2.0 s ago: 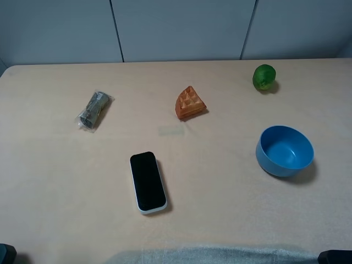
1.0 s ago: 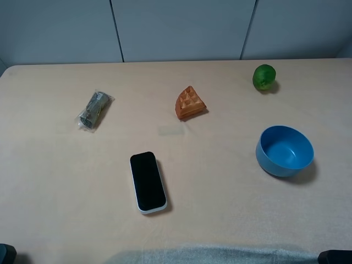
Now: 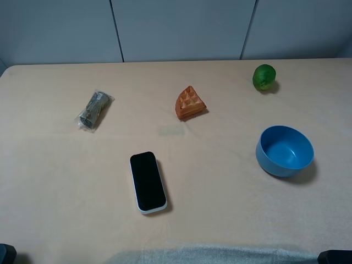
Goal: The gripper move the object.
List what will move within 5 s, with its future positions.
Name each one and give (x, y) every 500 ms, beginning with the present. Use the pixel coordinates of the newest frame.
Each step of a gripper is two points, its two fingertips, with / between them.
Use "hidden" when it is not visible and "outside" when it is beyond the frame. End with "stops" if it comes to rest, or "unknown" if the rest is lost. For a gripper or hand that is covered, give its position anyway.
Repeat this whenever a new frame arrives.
black robot gripper: outside outside outside outside (323, 17)/(351, 19) (303, 29)/(341, 30) (279, 39)/(317, 40) (263, 47)/(298, 48) (255, 58)/(289, 59) (250, 72)/(281, 73) (248, 84)/(278, 85)

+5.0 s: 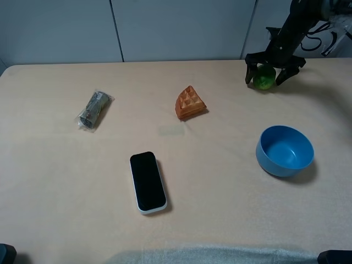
green lime: (264, 77) (265, 77) (267, 75) (271, 64) (274, 54) (273, 36) (269, 31) (261, 44) (254, 68) (232, 97) (215, 128)
black robot gripper: (247, 84)/(278, 85) (251, 85)/(276, 86) (254, 83)/(275, 84) (257, 73)/(279, 74) (260, 63)/(283, 64) (257, 47)/(282, 47) (252, 43)/(279, 42) (242, 59)/(272, 55) (235, 83)/(267, 75) (214, 113)/(245, 100) (198, 142)/(229, 127)

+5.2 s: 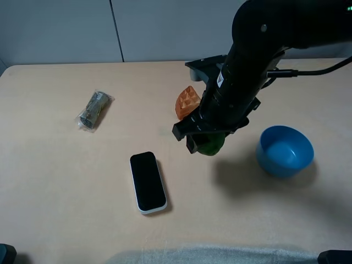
green lime: (210, 138) (196, 156) (192, 160) stops
black robot gripper: (193, 152)/(224, 136) (181, 170)/(211, 152) (179, 176)/(207, 156) (183, 178)/(209, 158) (183, 178)/(211, 157) (180, 179)/(219, 152) (180, 169)/(222, 142) (183, 141)/(227, 115) (199, 104)/(245, 76) (235, 59)/(289, 26) (288, 59)/(326, 20)

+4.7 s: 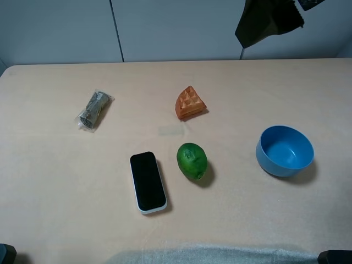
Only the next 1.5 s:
black robot gripper: (249, 46)/(306, 10) (311, 66)/(338, 26) outside outside

